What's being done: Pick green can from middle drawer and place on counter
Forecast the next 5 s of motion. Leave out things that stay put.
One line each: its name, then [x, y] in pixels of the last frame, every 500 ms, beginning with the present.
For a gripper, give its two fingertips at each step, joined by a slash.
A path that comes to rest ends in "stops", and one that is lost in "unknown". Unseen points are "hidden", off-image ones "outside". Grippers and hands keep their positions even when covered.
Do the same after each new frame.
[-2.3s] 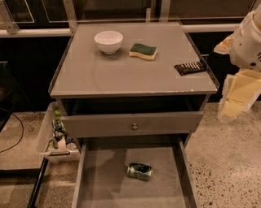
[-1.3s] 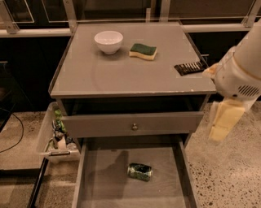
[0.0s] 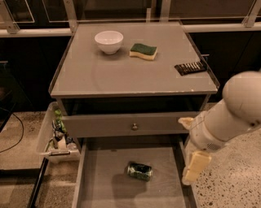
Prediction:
robot gripper: [179, 120]/[185, 183] [165, 132]/[169, 188] [160, 138]/[162, 191] [157, 142]/[159, 193] [151, 148]/[153, 196] [146, 152]/[147, 196] [142, 153]/[142, 195] [140, 155]/[139, 192] [139, 158]/[137, 189] [138, 160]/[137, 185] [138, 162]/[137, 181]

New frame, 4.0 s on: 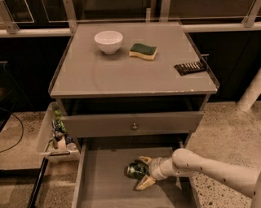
green can: [140, 172] [140, 172] [141, 172] [142, 172] [146, 168] [149, 163] [150, 158] [151, 152] [151, 136] [151, 113] [152, 97]
robot gripper: [139, 158]/[137, 189] [138, 160]/[137, 185] [138, 162]/[137, 181] [139, 163]/[138, 178] [143, 158]/[143, 175] [145, 153]/[146, 170] [146, 147]/[147, 166] [146, 141]/[148, 161] [145, 124]/[148, 145] [144, 100]/[148, 123] [144, 84]/[148, 107]

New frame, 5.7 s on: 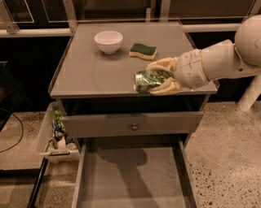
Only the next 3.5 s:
green can: [154, 82] [149, 72] [145, 62] [141, 57] [141, 61] stops
robot gripper: [146, 68]/[149, 91] [143, 59]/[145, 80] [140, 49]/[141, 69] [139, 44]/[138, 62] [139, 49]/[137, 65] [137, 50]/[136, 65] stops

